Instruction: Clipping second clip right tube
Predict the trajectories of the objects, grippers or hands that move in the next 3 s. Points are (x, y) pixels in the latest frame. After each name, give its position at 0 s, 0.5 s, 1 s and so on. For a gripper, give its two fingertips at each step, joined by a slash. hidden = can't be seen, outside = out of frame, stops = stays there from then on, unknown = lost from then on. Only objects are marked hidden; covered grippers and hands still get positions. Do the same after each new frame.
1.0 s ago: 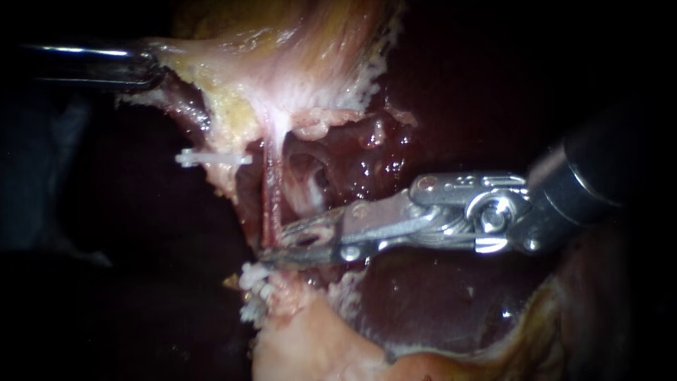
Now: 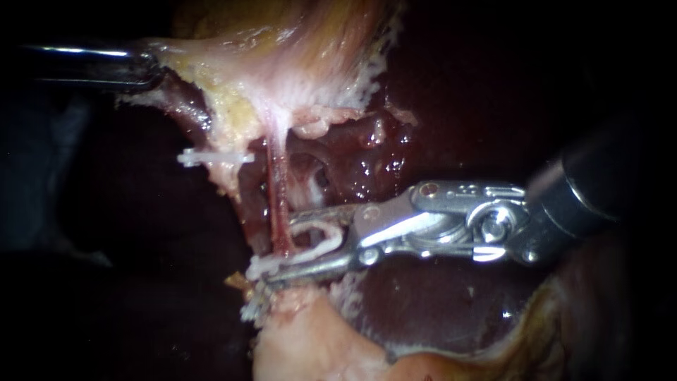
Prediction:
white surgical clip: (298, 242) (292, 246) (269, 247) (263, 272) (256, 288) (255, 283) (254, 279)
thin red tube: (278, 194) (279, 194) (271, 195) (269, 206) (266, 214) stops
right gripper: (260, 280)/(264, 219) (255, 284)/(263, 223) (227, 284)/(236, 228) (221, 312)/(226, 257) (215, 331)/(214, 272) (214, 309)/(212, 276) (214, 296)/(212, 278)

